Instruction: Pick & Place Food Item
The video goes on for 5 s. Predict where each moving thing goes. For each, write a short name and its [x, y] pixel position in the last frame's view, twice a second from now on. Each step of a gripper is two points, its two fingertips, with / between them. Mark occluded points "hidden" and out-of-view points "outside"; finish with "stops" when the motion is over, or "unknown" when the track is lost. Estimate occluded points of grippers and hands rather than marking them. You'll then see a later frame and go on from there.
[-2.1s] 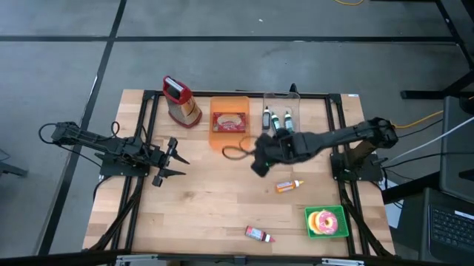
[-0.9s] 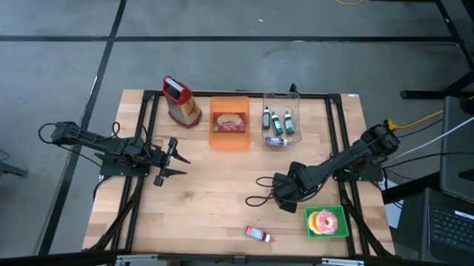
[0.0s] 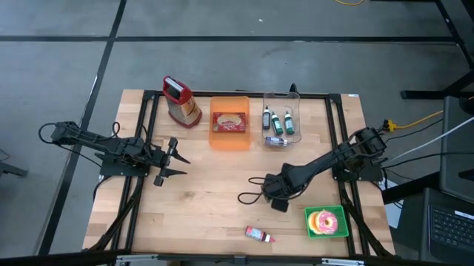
robot's right gripper: [279, 193]/[282, 184] [258, 178]/[260, 175] [245, 136]/[247, 132] [264, 102]/[268, 98] [265, 105]/[274, 98] [257, 117]/[265, 109] [230, 128]/[237, 121] [226, 124]/[233, 119] [220, 120]/[227, 115] [220, 121]/[226, 117] [216, 124]/[223, 119]

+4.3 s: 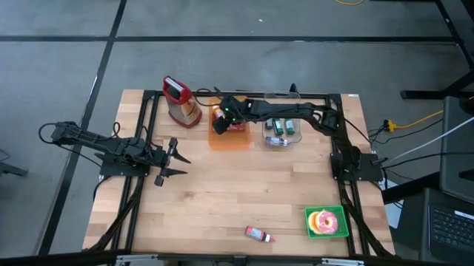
robot's left gripper: [191, 164]/[188, 173] [191, 164]/[188, 173] [194, 147]/[193, 156] [213, 136]/[213, 145] [214, 122]/[213, 131] [218, 118]/[215, 125] [218, 111]/[214, 118] [221, 111]/[217, 117] [225, 112]/[220, 117] [224, 114]/[220, 119] [234, 111]/[233, 113]
robot's right gripper: [219, 122]/[226, 117] [219, 123]/[226, 118] [208, 108]/[215, 102] [227, 91]/[236, 83] [248, 94]/[255, 83] [250, 98]/[256, 86] [249, 101]/[255, 89] stops

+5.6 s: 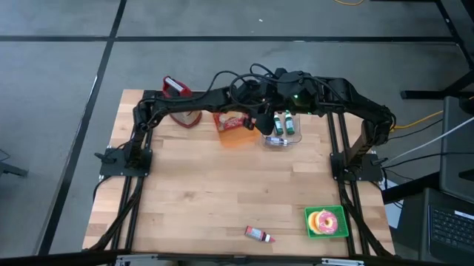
orange food coloring bottle: hidden hidden [276, 117] [276, 136] stops
pink food coloring bottle: [259, 234] [259, 234] [259, 234] [259, 234] [259, 234] [259, 234] [259, 234] [259, 234] [262, 229] [266, 223] [279, 206]
robot's left gripper: [270, 107]/[268, 110] [281, 115]/[279, 118] [283, 111]/[280, 119] [282, 110]/[278, 119] [268, 131]/[264, 140] [260, 177]/[256, 187] [261, 216]/[258, 227] [255, 229]/[253, 240] [253, 227]/[251, 238] [256, 220]/[255, 226] [270, 200]/[269, 208]
robot's right gripper: [247, 106]/[252, 94] [246, 107]/[252, 96] [246, 107]/[252, 96] [246, 107]/[252, 96] [246, 112]/[250, 100] [245, 120]/[247, 107] [245, 121]/[246, 108] [245, 117]/[246, 104] [245, 118]/[246, 105] [245, 118]/[246, 105] [285, 127]/[278, 111]

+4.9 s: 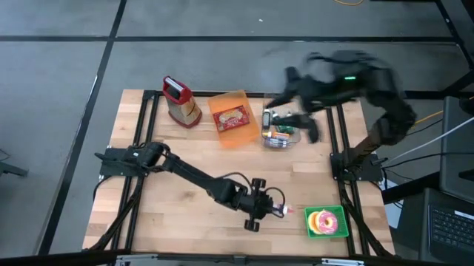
pink food coloring bottle: [278, 208] [284, 194] [286, 192] [289, 187] [291, 177] [286, 144] [282, 120] [279, 118] [277, 121] [274, 123] [274, 125]
robot's left gripper: [269, 204]/[268, 211] [274, 189]/[273, 196] [277, 187]/[275, 195] [277, 188]/[276, 195] [283, 170]/[282, 177] [279, 147]/[280, 153] [273, 117]/[274, 123] [270, 118]/[271, 124] [269, 118]/[270, 123] [268, 122]/[269, 127] [271, 120]/[271, 128]
robot's right gripper: [266, 124]/[262, 109] [347, 164]/[331, 148] [317, 163]/[309, 147] [323, 179]/[315, 166] [301, 171]/[298, 158] [309, 170]/[305, 157] [304, 169]/[301, 156] [310, 164]/[307, 153] [301, 165]/[299, 154] stops

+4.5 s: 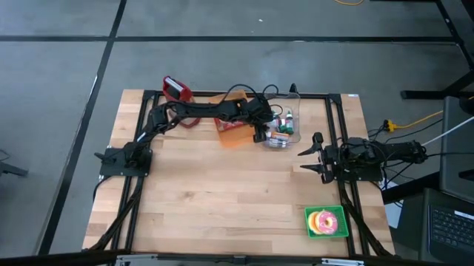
robot's left gripper: [268, 122]/[269, 127] [271, 120]/[271, 128] [278, 116]/[281, 126] [273, 117]/[274, 129] [259, 122]/[256, 139] [215, 146]/[215, 163] [197, 157]/[197, 172] [174, 155]/[172, 170] [178, 164]/[174, 178] [172, 184]/[164, 196] [171, 186]/[162, 198]

